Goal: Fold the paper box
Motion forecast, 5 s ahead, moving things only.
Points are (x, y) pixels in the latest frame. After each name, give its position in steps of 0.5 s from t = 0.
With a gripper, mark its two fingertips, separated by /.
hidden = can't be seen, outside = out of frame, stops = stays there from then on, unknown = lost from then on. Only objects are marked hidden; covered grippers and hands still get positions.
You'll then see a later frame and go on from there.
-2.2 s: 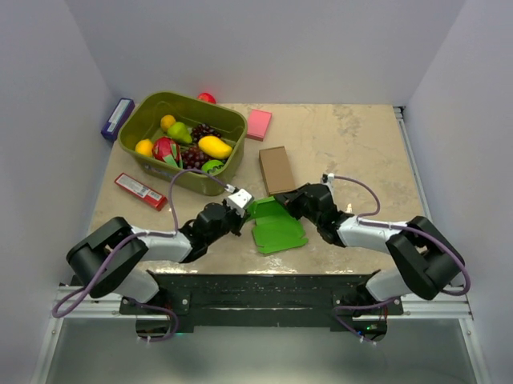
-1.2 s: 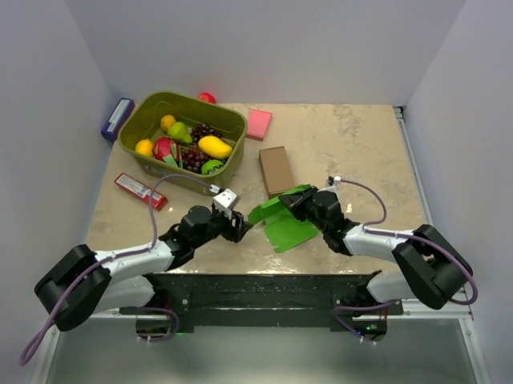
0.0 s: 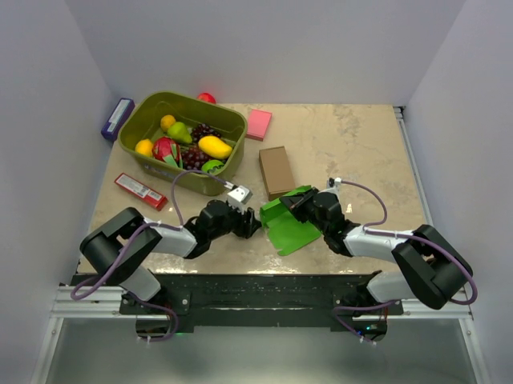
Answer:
green paper box: (290, 221) (291, 221) (292, 221) (293, 222) (297, 225) (299, 226) (298, 226) (297, 226) (292, 226) (268, 219) (260, 225)
robot's left gripper: (251, 216)/(262, 223) (258, 215)/(268, 222) (260, 213)/(270, 220) (259, 212)/(271, 219) (263, 215)/(275, 222) (267, 214)/(279, 222) (269, 212)/(280, 219) (274, 209)/(278, 211) (273, 207)/(275, 208) (248, 202)/(250, 203) (242, 213)/(244, 214)
robot's right gripper: (281, 199)/(281, 199) (282, 199)/(282, 199) (283, 198)/(283, 198) (284, 198)/(284, 198) (291, 204)/(291, 204) (294, 205)/(294, 205) (294, 205)/(294, 205) (295, 205)/(295, 205) (296, 209)/(296, 209) (290, 185)/(309, 191) (287, 216)/(307, 213)

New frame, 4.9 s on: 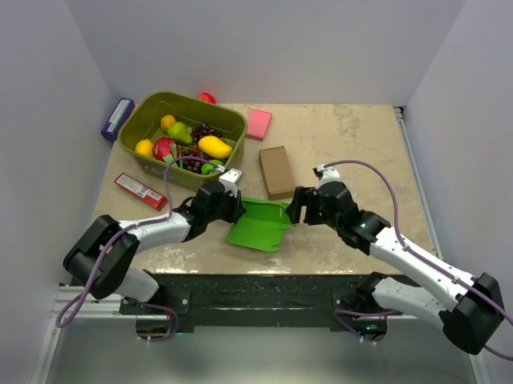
green paper box: (261, 224) (259, 230) (255, 226) (250, 224) (248, 223) (249, 225) (254, 220) (250, 209) stops
robot's left gripper: (243, 209)/(245, 210) (243, 215)/(244, 216) (239, 211)/(241, 211) (236, 207)/(238, 207) (234, 204)/(236, 204) (231, 207)/(235, 208) (221, 203)/(240, 208) (217, 186)/(237, 188) (225, 188)/(243, 191) (231, 182)/(248, 186) (239, 215)/(255, 221)
robot's right gripper: (287, 210)/(308, 208) (285, 225)/(297, 222) (286, 224)/(286, 224) (282, 224)/(282, 224) (278, 223)/(278, 223) (279, 223)/(279, 223) (285, 216)/(285, 216) (278, 211)/(286, 207) (275, 208)/(295, 204) (268, 220)/(282, 221) (273, 217)/(288, 218)

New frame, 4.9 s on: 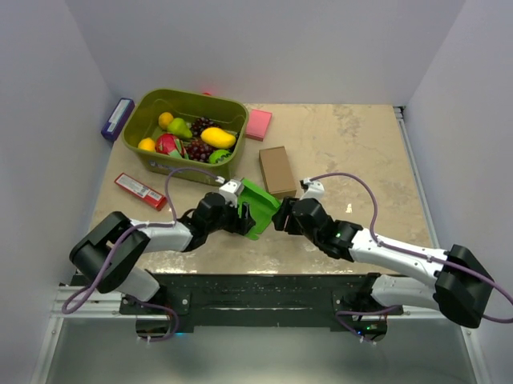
green paper box: (252, 209) (253, 214) (255, 220) (256, 225) (255, 226) (255, 228) (254, 231) (253, 234) (252, 236) (255, 238) (263, 236)
robot's left gripper: (239, 215)/(254, 221) (249, 227)/(264, 232) (247, 228)/(264, 233) (221, 212)/(239, 212) (222, 213)/(235, 212) (222, 211)/(233, 211) (224, 210)/(232, 210) (225, 210)/(232, 210) (225, 212)/(231, 212) (223, 209)/(237, 209) (222, 200)/(237, 199)
robot's right gripper: (273, 217)/(288, 218) (277, 216)/(293, 218) (270, 209)/(289, 210) (257, 197)/(274, 196) (257, 197)/(272, 196) (256, 195)/(268, 195) (256, 200)/(266, 200) (255, 204)/(261, 205) (256, 207)/(259, 209) (258, 208)/(259, 209) (273, 208)/(273, 209)

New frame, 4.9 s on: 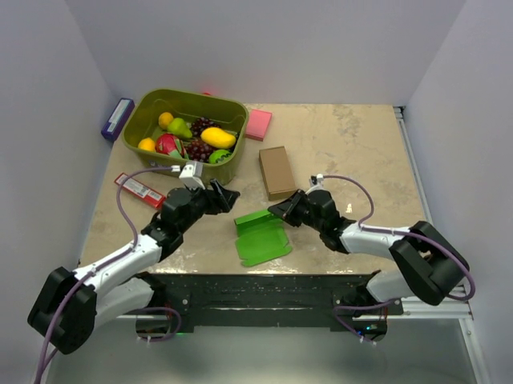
robot's left gripper: (222, 192)/(238, 192) (230, 209)/(242, 208) (239, 214)/(249, 213) (243, 213)/(250, 212) stops
robot's right gripper: (270, 208)/(271, 209) (279, 207)/(280, 207) (280, 206)/(281, 207) (282, 207)/(285, 210) (293, 216)/(303, 222) (290, 222)/(298, 225) (285, 217)/(292, 219) (281, 222)/(289, 223) (275, 223)/(283, 224) (271, 224)/(277, 224) (274, 221)/(289, 221)

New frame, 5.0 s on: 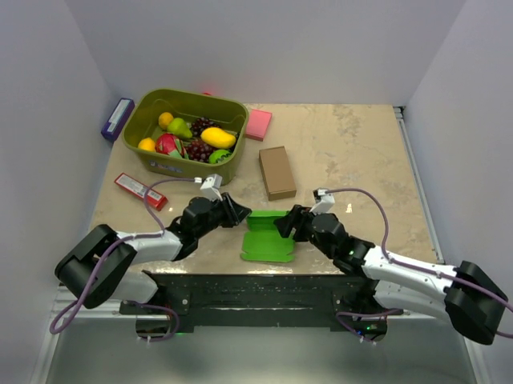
green paper box: (268, 235) (272, 232) (277, 230) (277, 230) (277, 230) (277, 230) (277, 229) (276, 227) (274, 225) stops
robot's left gripper: (246, 210)/(250, 209) (245, 209)/(249, 209) (244, 208)/(248, 208) (246, 196)/(260, 201) (274, 234)/(283, 242) (271, 247)/(276, 251) (270, 248)/(274, 251) (268, 246)/(272, 248) (266, 244)/(269, 246) stops
robot's right gripper: (275, 221)/(290, 222) (292, 222)/(312, 223) (299, 210)/(314, 208) (301, 202)/(314, 200) (295, 203)/(310, 199) (292, 200)/(305, 196) (291, 198)/(297, 195) (292, 197)/(293, 197) (288, 202)/(288, 202) (282, 208)/(282, 208) (281, 211)/(281, 211)

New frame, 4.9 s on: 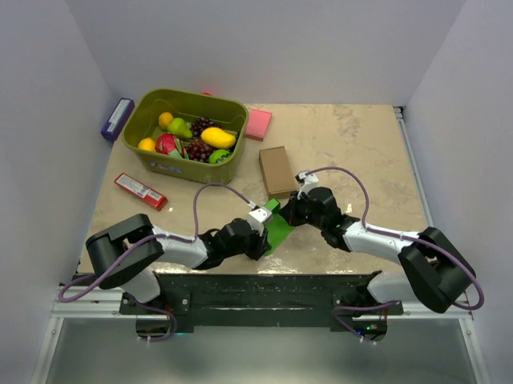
green paper box: (269, 228) (275, 223) (276, 222) (274, 222) (273, 222) (271, 219) (272, 216) stops
robot's left gripper: (267, 243)/(270, 245) (263, 232)/(276, 244) (241, 207)/(258, 213) (241, 204)/(256, 205) (245, 206)/(259, 207) (248, 204)/(258, 205) (250, 198)/(258, 199) (251, 192)/(259, 192) stops
robot's right gripper: (280, 212)/(280, 212) (288, 210)/(289, 210) (292, 211)/(292, 211) (290, 212)/(290, 212) (289, 212)/(290, 212) (287, 211)/(287, 211) (283, 208)/(288, 209) (305, 182)/(322, 186) (304, 200)/(314, 201) (289, 203)/(297, 203) (281, 202)/(290, 200)

